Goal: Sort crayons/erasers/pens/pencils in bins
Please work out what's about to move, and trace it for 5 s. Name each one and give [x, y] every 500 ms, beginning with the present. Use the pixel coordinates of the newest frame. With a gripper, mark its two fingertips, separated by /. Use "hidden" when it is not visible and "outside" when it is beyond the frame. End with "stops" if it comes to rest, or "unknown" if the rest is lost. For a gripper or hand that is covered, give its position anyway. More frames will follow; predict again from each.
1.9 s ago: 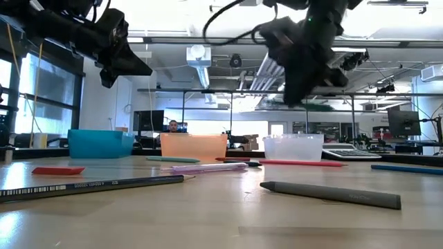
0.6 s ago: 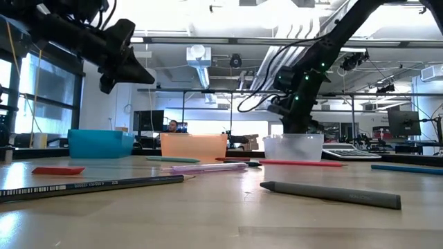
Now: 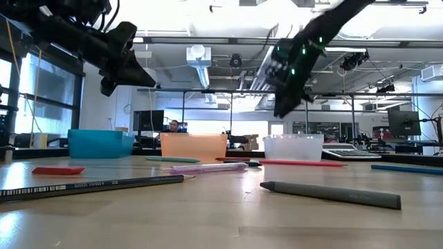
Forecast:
black crayon: [243, 163] [243, 163] [243, 163] [243, 163] [242, 163] [239, 162] [237, 162] [214, 89] [192, 15] [191, 11] [192, 10]
robot's left gripper: [155, 85]/[155, 85] [156, 84]/[156, 84] [157, 83]/[157, 83] [158, 80]/[158, 80] [157, 81]/[157, 81] [154, 87]/[154, 87] [155, 84]/[155, 84] [169, 34]/[169, 33] [173, 17]/[172, 1] [196, 13]/outside outside
robot's right gripper: [275, 116]/[279, 117] [257, 94]/[258, 95] [252, 116]/[253, 117] [249, 147]/[256, 151] [247, 168]/[254, 168] [250, 169]/[251, 169] [240, 161]/[241, 162] [207, 68]/[208, 69] [197, 18]/[197, 20] [196, 15]/[197, 17] [197, 14]/[197, 20]

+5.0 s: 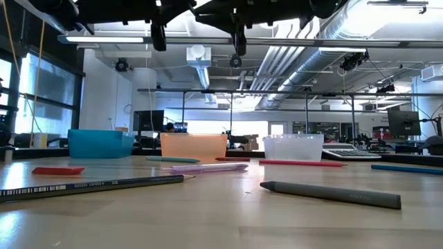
black crayon: [192, 10] [197, 7] [195, 3] [198, 52] [202, 101] [206, 130] hidden hidden hidden hidden hidden
robot's left gripper: outside outside outside [193, 52]/[193, 52] [207, 105]/[208, 105] [211, 130]/[211, 130] [208, 134]/[211, 134] [209, 103]/[209, 103] [175, 89]/[175, 89] [149, 105]/[149, 105] [133, 92]/[133, 92]
robot's right gripper: [197, 14]/[197, 20] [196, 12]/[200, 30] [198, 17]/[201, 32] [234, 44]/[234, 44] [259, 36]/[259, 36] [265, 45]/[265, 45] [271, 53]/[271, 53] [267, 46]/[267, 46] [263, 39]/[263, 39] [275, 41]/[275, 41] [299, 71]/[299, 71]

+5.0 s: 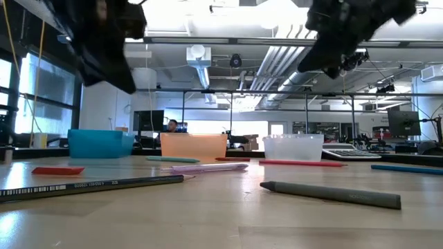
dark pencil with barcode: [91, 187] [91, 187] [91, 187] [94, 185] [99, 181] [77, 85] [43, 71] [77, 121] [150, 178] [165, 190] [166, 190]
robot's left gripper: [133, 92]/[133, 92] [112, 79]/[112, 79] [89, 150]/[95, 146] [83, 202]/[86, 206] [81, 183]/[81, 183] [56, 78]/[56, 78] outside outside outside [147, 58]/[141, 44] [153, 162]/[142, 163]
robot's right gripper: [299, 71]/[299, 71] [305, 64]/[305, 64] [303, 58]/[303, 58] stops

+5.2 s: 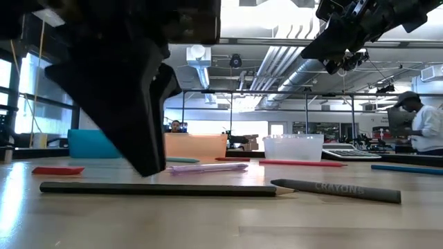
dark pencil with barcode: [166, 190] [150, 175] [133, 161] [108, 157] [69, 170] [54, 175] [55, 176] [55, 176] [55, 176] [56, 176] [64, 165]
gray crayon: [337, 190] [340, 188] [343, 185] [346, 183] [350, 181] [352, 179] [355, 177] [357, 176] [359, 174] stops
robot's left gripper: [155, 172]/[148, 174] [136, 206]/[130, 209] [113, 198]/[113, 198] [91, 106]/[91, 106] outside [97, 36]/[97, 36] [103, 127]/[103, 127] [57, 157]/[61, 157] [64, 169]/[68, 168] [59, 186]/[63, 188] [75, 184]/[75, 184]

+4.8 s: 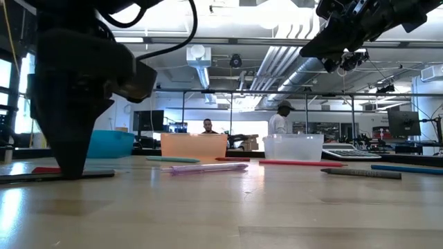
dark pencil with barcode: [60, 176] [69, 149] [77, 122] [82, 107] hidden hidden hidden hidden hidden hidden hidden
robot's left gripper: [70, 188]/[71, 189] [98, 163]/[98, 163] [107, 149]/[107, 149] [61, 87]/[61, 87] outside outside outside outside outside outside [224, 38]/[224, 38]
robot's right gripper: [301, 54]/[301, 54] [301, 54]/[301, 54] [301, 53]/[301, 53] [300, 53]/[300, 53] [300, 52]/[300, 52] [300, 52]/[300, 52] [300, 51]/[300, 51] [299, 53]/[299, 53] [296, 55]/[296, 55] [293, 57]/[293, 57] [293, 62]/[293, 62]

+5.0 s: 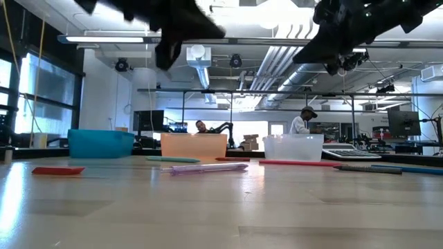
gray crayon: [368, 169] [368, 169] [368, 169] [368, 169] [368, 169] [369, 169] [369, 169] [357, 160] [294, 117] [230, 88] [207, 115]
robot's left gripper: [224, 38]/[224, 38] [208, 69]/[208, 69] [196, 67]/[196, 67] [192, 82]/[192, 82] [188, 92]/[188, 92] stops
robot's right gripper: [293, 62]/[293, 62] [306, 85]/[306, 85] [311, 85]/[311, 85] [317, 117]/[317, 117] [330, 119]/[330, 119] [352, 155]/[354, 156] [358, 175]/[360, 175] [351, 168]/[352, 168] [282, 114]/[283, 115] [223, 83]/[224, 83] [200, 117]/[201, 117]

